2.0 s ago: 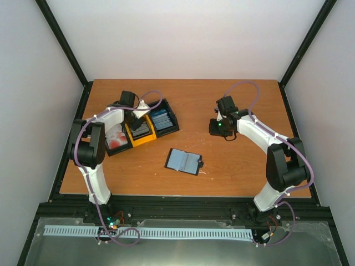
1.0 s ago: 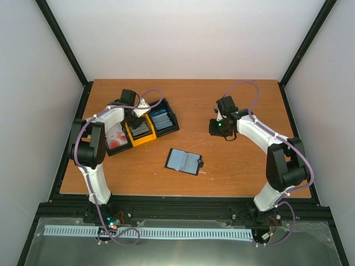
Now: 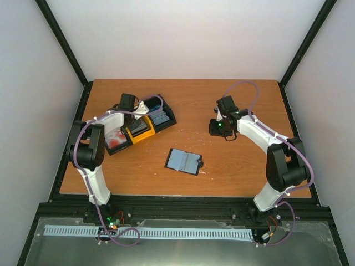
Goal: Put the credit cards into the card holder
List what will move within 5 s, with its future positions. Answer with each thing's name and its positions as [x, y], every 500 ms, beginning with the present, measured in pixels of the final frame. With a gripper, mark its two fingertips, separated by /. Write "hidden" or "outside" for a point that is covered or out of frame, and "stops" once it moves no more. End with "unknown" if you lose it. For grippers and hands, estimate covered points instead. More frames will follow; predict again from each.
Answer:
black and yellow card bins: [138, 125] [137, 124] [136, 124] [135, 123] [133, 121] stops
robot's left gripper: [131, 119]/[133, 121] [127, 115]/[129, 117] [127, 112]/[129, 114] [130, 113]/[132, 116] [129, 114]/[131, 116] [127, 111]/[130, 114] [125, 111]/[128, 113] [123, 112]/[128, 115] [127, 112]/[133, 115] [127, 111]/[135, 116] [115, 98]/[128, 104]

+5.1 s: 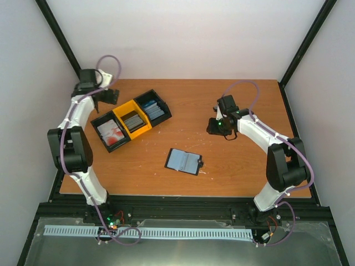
black and yellow card bins: [132, 120] [132, 120] [132, 120] [139, 127] [146, 134] [153, 140] [154, 140] stops
open card holder with blue sleeves: [184, 162] [184, 162] [184, 162] [184, 162] [184, 162] [185, 162] [187, 162] [187, 162] [189, 163] stops
red credit card: [116, 131] [116, 131] [116, 131] [130, 142] [145, 153] [159, 162] [161, 162] [161, 162] [163, 163] stops
robot's left gripper: [100, 90]/[118, 96] [103, 100]/[120, 100] [114, 109]/[126, 107] [120, 121]/[129, 117] [126, 139]/[135, 133] [131, 148]/[136, 144] [132, 152]/[137, 147] stops
robot's right gripper: [207, 130]/[214, 131] [203, 126]/[210, 127] [200, 124]/[207, 125] [183, 124]/[190, 124] [157, 143]/[165, 141] [152, 155]/[158, 153] [155, 160]/[162, 157] [156, 160]/[163, 159] [162, 162]/[169, 160] [167, 161]/[169, 160] [165, 158]/[165, 158]

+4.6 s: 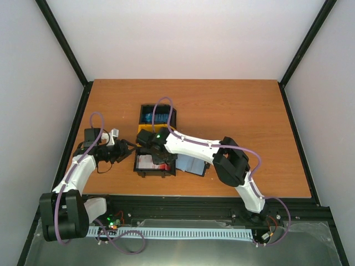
black and yellow card bins: [156, 141] [156, 141] [156, 141] [156, 141] [156, 141] [156, 141] [156, 141] [156, 141] [156, 141] [153, 141] [146, 143]
red credit card: [164, 163] [164, 163] [164, 163] [164, 163] [164, 163] [167, 161] [186, 149] [212, 146] [221, 149] [218, 149] [210, 152]
robot's left gripper: [131, 152]/[137, 147] [131, 152]/[137, 147] [131, 152]/[137, 146] [131, 152]/[137, 146] [131, 152]/[137, 146] [130, 150]/[136, 145] [139, 137]/[146, 133] [169, 132]/[179, 132] [168, 137]/[177, 137] [163, 137]/[170, 137] [158, 137]/[168, 137]
robot's right gripper: [165, 159]/[167, 159] [165, 158]/[166, 158] [167, 158]/[169, 158] [171, 159]/[174, 159] [169, 163]/[172, 162] [166, 159]/[167, 159] [186, 140]/[186, 140] [221, 141]/[221, 141] [226, 143]/[226, 143] [222, 143]/[223, 143] [210, 147]/[210, 147]

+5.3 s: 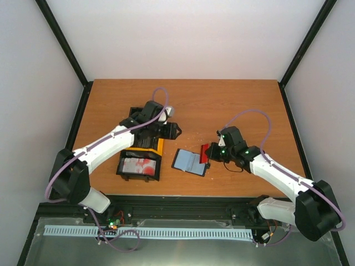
red credit card: [205, 154] [200, 161] [197, 163] [197, 159] [196, 162] [196, 162] [195, 160] [195, 162] [192, 160] [189, 160] [188, 159]
robot's left gripper: [171, 132]/[181, 133] [181, 154]/[189, 155] [174, 161]/[180, 161] [176, 162]/[180, 163] [177, 164]/[179, 164] [177, 164]/[179, 164] [177, 164]/[179, 164] [177, 163]/[179, 164] [177, 163]/[179, 164] [176, 163]/[178, 164] [171, 164]/[173, 164]
robot's right gripper: [206, 152]/[206, 152] [201, 160]/[201, 160] [197, 160]/[197, 160] [202, 156]/[202, 156] [198, 162]/[198, 162] [196, 160]/[197, 160] [196, 159]/[197, 159] [197, 161]/[197, 161] [192, 158]/[192, 158] [190, 158]/[190, 158] [188, 156]/[188, 156]

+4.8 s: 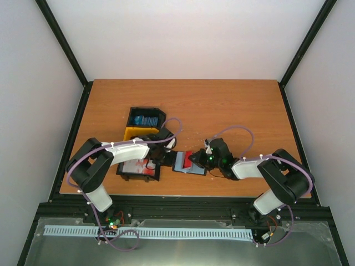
open card holder with blue sleeves: [190, 163] [189, 162] [188, 162] [188, 162] [187, 161] [187, 161] [187, 160] [186, 160] [186, 160] [183, 160] [183, 160]
red credit card: [188, 160] [187, 159] [187, 159] [184, 159] [181, 159] [180, 159] stops
robot's left gripper: [173, 164]/[175, 164] [171, 162]/[173, 163] [169, 161]/[171, 162] [169, 163]/[172, 163] [170, 164]/[173, 164] [170, 164]/[172, 164] [170, 164]/[172, 164] [168, 160]/[171, 161] [169, 155]/[179, 155] [172, 155]/[181, 154] [167, 157]/[177, 155]
robot's right gripper: [189, 157]/[189, 158] [187, 156]/[187, 156] [188, 157]/[188, 158] [185, 157]/[185, 158] [182, 158]/[182, 158] [181, 157]/[181, 157] [180, 158]/[181, 159] [180, 159]/[180, 160] [181, 159]/[181, 159] [178, 157]/[178, 157] [176, 159]/[178, 160]

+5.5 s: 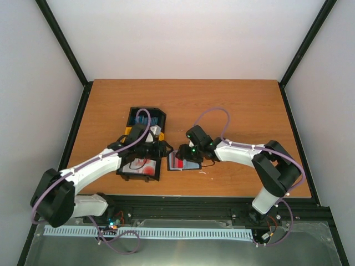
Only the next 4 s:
robot's left gripper: [162, 151]/[172, 149] [141, 146]/[152, 141] [135, 149]/[147, 144] [135, 150]/[147, 144] [135, 150]/[147, 145] [135, 151]/[147, 146] [132, 151]/[145, 145] [128, 151]/[140, 145] [128, 152]/[141, 145]
robot's right gripper: [176, 156]/[186, 157] [169, 159]/[183, 158] [169, 164]/[182, 162] [170, 161]/[182, 159] [168, 164]/[181, 162] [169, 164]/[182, 161] [171, 162]/[184, 159] [171, 164]/[183, 160] [173, 162]/[186, 158]

